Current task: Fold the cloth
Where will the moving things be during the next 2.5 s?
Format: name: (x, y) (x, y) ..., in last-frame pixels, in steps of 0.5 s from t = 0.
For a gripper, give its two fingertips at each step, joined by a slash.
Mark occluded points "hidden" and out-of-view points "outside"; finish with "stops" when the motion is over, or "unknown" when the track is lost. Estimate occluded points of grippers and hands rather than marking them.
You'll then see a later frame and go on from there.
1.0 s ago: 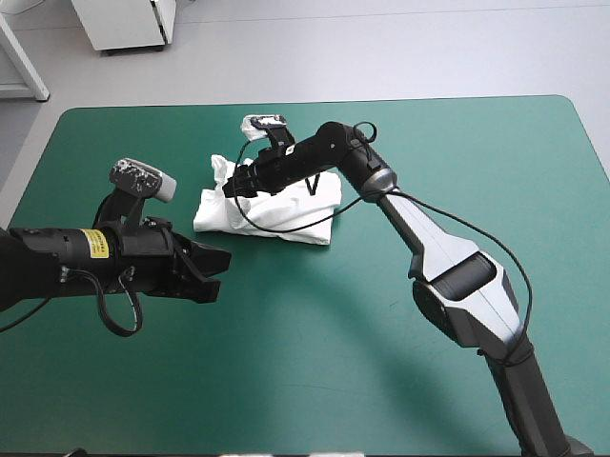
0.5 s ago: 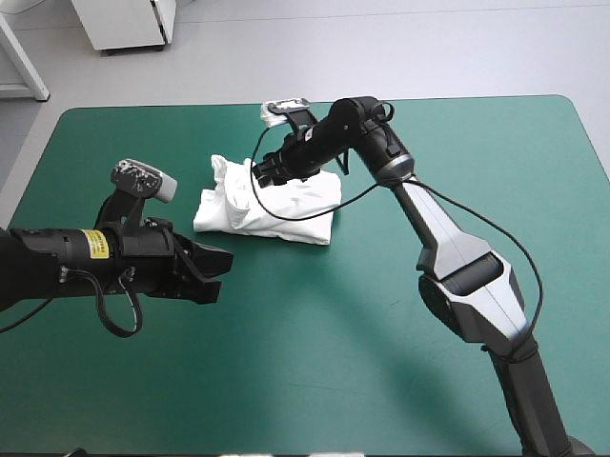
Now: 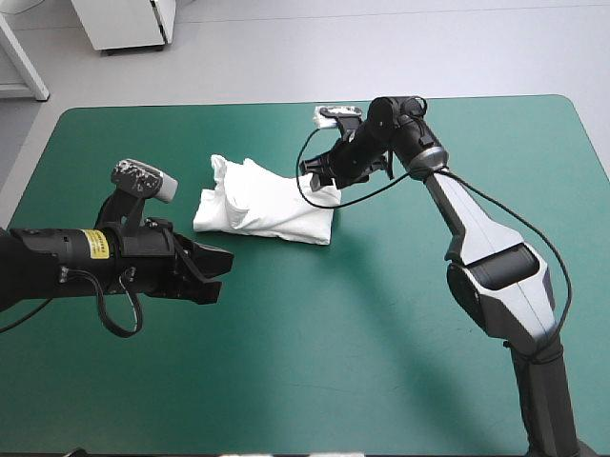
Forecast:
white folded cloth: (269, 203) (269, 203) (273, 203) (314, 197) (467, 192) (533, 203)
right gripper: (315, 189)/(309, 178) (319, 223)/(314, 205) (322, 230)/(320, 224) (370, 219)/(369, 213) (531, 219)/(529, 213) (596, 239)/(595, 233)

